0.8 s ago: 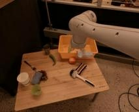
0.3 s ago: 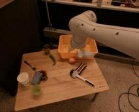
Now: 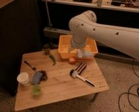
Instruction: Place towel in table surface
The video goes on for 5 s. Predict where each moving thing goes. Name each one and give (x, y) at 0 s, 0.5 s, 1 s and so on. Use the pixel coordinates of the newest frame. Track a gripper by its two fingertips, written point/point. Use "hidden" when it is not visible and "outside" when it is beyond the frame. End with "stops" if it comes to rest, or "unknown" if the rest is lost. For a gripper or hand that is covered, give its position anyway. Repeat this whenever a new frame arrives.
robot's right gripper: (68, 52)/(82, 52) (68, 52)/(82, 52) (68, 52)/(82, 52) (68, 52)/(83, 52) (74, 46)/(88, 47) (80, 41)/(91, 42) (79, 42)/(90, 43) (75, 47)/(86, 47) (74, 49)/(84, 49) (73, 51)/(84, 50) (74, 51)/(84, 51)

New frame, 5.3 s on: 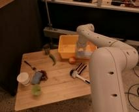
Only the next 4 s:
gray towel: (84, 54) (83, 54) (77, 50) (71, 47) (67, 57) (64, 67) (61, 75) (60, 76) (60, 77)
robot's right gripper: (75, 51)/(81, 51) (77, 51)/(78, 51) (77, 45)/(78, 45) (72, 44)/(73, 44) (67, 55)/(67, 55) (63, 66)/(64, 66) (56, 73)/(64, 70) (53, 74)/(65, 70) (53, 74)/(65, 70)

